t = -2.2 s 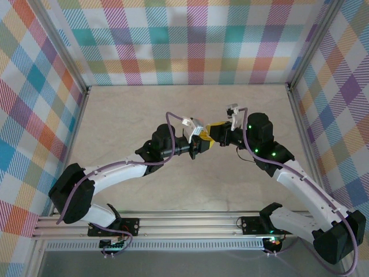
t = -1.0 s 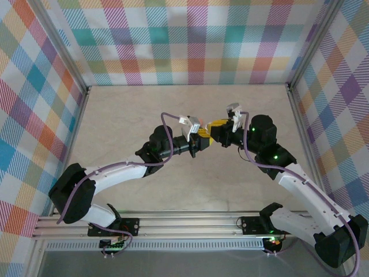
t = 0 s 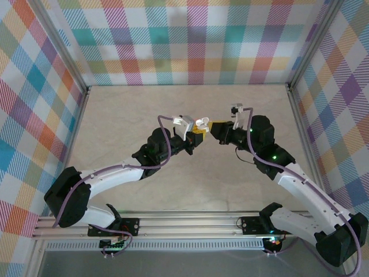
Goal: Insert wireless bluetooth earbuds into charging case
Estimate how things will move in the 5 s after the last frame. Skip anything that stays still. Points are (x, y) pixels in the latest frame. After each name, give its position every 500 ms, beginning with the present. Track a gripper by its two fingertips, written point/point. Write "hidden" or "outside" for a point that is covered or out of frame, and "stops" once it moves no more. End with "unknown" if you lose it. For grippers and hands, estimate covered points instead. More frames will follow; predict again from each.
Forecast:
white charging case: (202, 123) (202, 125) (201, 125) (201, 125) (200, 125) (200, 125) (201, 124) (190, 135) (185, 142) stops
white wireless earbud: (207, 125) (205, 124) (203, 124) hidden hidden hidden (205, 118) hidden (215, 158) stops
robot's left gripper: (202, 127)/(204, 129) (204, 130)/(206, 131) (203, 129)/(206, 131) (202, 128)/(205, 130) (202, 127)/(204, 129) (203, 128)/(205, 129) (199, 127)/(201, 129) (187, 136)/(189, 138) (182, 144)/(184, 146) stops
robot's right gripper: (209, 123)/(212, 122) (206, 121)/(208, 120) (205, 121)/(208, 120) (205, 120)/(207, 119) (203, 120)/(206, 120) (202, 121)/(205, 121) (207, 114)/(210, 112) (218, 120)/(221, 120) (214, 156)/(218, 157) stops

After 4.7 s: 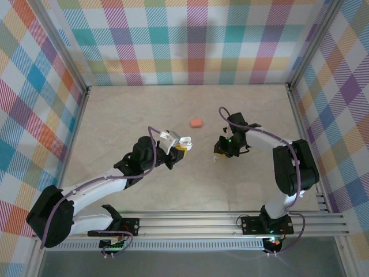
white charging case: (186, 143) (186, 143) (185, 143) (185, 143) (184, 143) (183, 143) (182, 144) (181, 146) (183, 150) (188, 147) (192, 137)
white wireless earbud: (215, 159) (215, 159) (214, 158) (214, 158) (214, 158) (214, 158) (214, 158) (215, 158) (213, 151) hidden hidden
robot's left gripper: (183, 145)/(185, 147) (183, 145)/(185, 147) (183, 146)/(184, 148) (182, 145)/(184, 147) (182, 145)/(184, 147) (180, 146)/(182, 148) (179, 146)/(181, 148) (179, 148)/(180, 150) (180, 151)/(182, 153) (187, 149)/(188, 151) (192, 137)/(194, 140)
robot's right gripper: (215, 152)/(219, 153) (217, 155)/(220, 156) (216, 155)/(219, 156) (217, 153)/(221, 154) (214, 151)/(222, 153) (211, 153)/(219, 155) (210, 155)/(217, 156) (212, 156)/(217, 156) (212, 150)/(215, 151) (215, 133)/(218, 133) (205, 126)/(207, 125)

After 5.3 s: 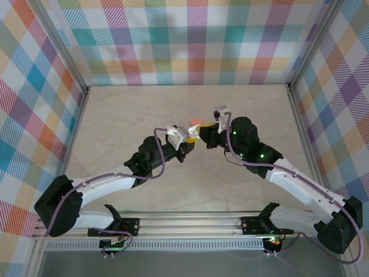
white charging case: (194, 132) (194, 128) (194, 128) (194, 127) (196, 131) (201, 139) (201, 139) (200, 136) (202, 141) (198, 139) (194, 140)
white wireless earbud: (197, 130) (195, 129) (194, 129) (194, 129) (197, 133) (205, 140) (205, 139) (203, 137) (206, 143) hidden hidden
robot's left gripper: (194, 134)/(195, 136) (194, 131)/(196, 133) (194, 131)/(196, 133) (193, 130)/(196, 132) (192, 130)/(194, 133) (199, 142)/(201, 145) (198, 139)/(199, 142) (197, 137)/(198, 139) (199, 142)/(200, 144) (195, 137)/(196, 139) (188, 137)/(190, 138)
robot's right gripper: (199, 126)/(200, 126) (196, 126)/(197, 125) (195, 126)/(197, 125) (193, 130)/(197, 128) (193, 124)/(203, 119) (200, 114)/(208, 114) (201, 129)/(205, 128) (205, 128)/(211, 125) (199, 124)/(201, 124) (199, 134)/(200, 133) (213, 139)/(218, 137)

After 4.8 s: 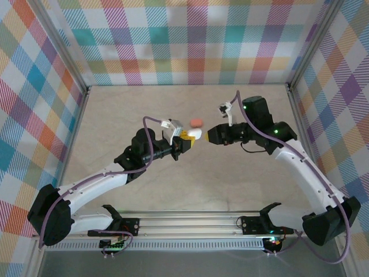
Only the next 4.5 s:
white charging case: (195, 134) (194, 149) hidden hidden hidden (194, 153) stops
robot's left gripper: (191, 133)/(193, 136) (191, 149)/(193, 150) (198, 155)/(200, 155) (196, 151)/(199, 151) (186, 153)/(196, 154) (168, 137)/(188, 143) (112, 139)/(136, 139) (112, 149)/(133, 150) (122, 139)/(142, 141) (119, 134)/(138, 135)
robot's right gripper: (205, 135)/(209, 134) (213, 154)/(220, 154) (204, 158)/(212, 160) (206, 152)/(213, 154) (209, 149)/(217, 151) (234, 132)/(254, 135) (251, 139)/(273, 141) (248, 135)/(269, 136) (249, 126)/(269, 127) (247, 128)/(267, 129)

